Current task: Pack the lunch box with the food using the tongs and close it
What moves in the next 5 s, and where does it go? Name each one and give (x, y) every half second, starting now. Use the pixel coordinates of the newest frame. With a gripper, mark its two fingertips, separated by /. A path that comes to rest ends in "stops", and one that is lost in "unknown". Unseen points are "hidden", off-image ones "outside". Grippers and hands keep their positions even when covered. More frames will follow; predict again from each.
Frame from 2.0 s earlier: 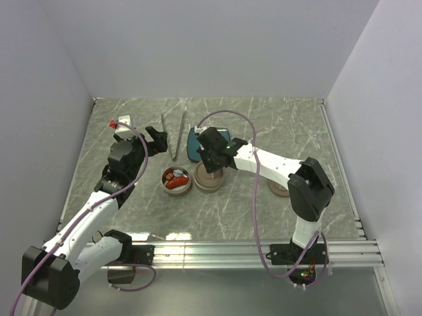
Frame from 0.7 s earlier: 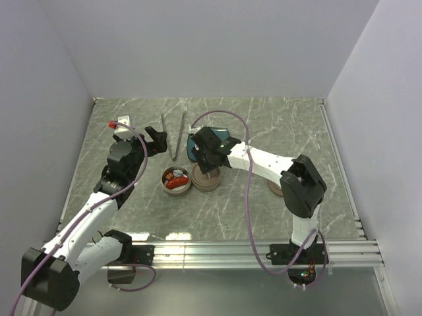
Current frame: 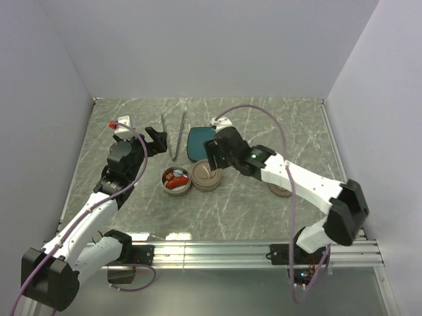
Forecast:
round brown lid with handle: (282, 184) (282, 184) (282, 184) (282, 184) (273, 189) (264, 194) stops
robot's right gripper: (209, 161)/(225, 155) (258, 163)/(275, 163) (272, 165)/(289, 168) (273, 173)/(289, 176) (262, 179)/(277, 182) (253, 179)/(268, 180) (253, 187)/(268, 188) (247, 194)/(256, 194) (247, 190)/(247, 190) (246, 183)/(246, 183) (252, 189)/(259, 188)

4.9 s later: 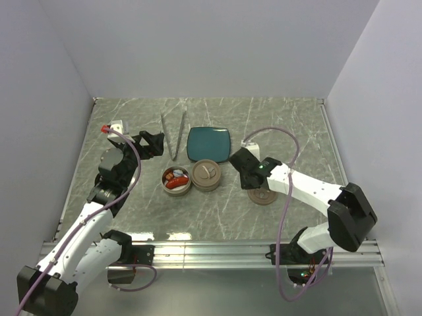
round brown lid with handle: (262, 191) (262, 191) (262, 191) (258, 190) (255, 189) (257, 187) (258, 186) (258, 186) (254, 186) (249, 187) (250, 185)
robot's right gripper: (249, 183)/(250, 183) (267, 191)/(277, 193) (274, 193)/(281, 196) (273, 193)/(274, 193) (266, 190)/(268, 191) (267, 183)/(267, 183) (262, 177)/(263, 177) (265, 197)/(271, 199) (262, 193)/(267, 195) (261, 191)/(262, 191) (265, 186)/(266, 186)

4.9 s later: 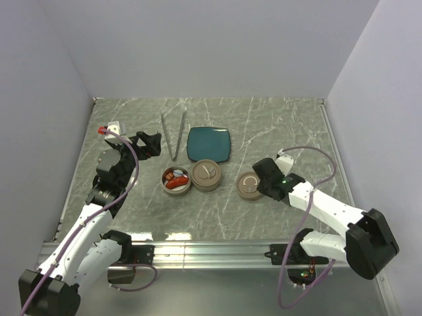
round brown lid with handle: (250, 186) (249, 176) (213, 167) (179, 169) (175, 178) stops
robot's right gripper: (264, 187)/(265, 187) (264, 177)/(265, 178) (226, 164)/(227, 164) (192, 162)/(193, 162) (188, 172)/(189, 172) (188, 173)/(189, 173) (188, 170)/(189, 170) (189, 171)/(190, 171) (184, 169)/(193, 166) (197, 145)/(210, 141) (264, 137)/(277, 139)

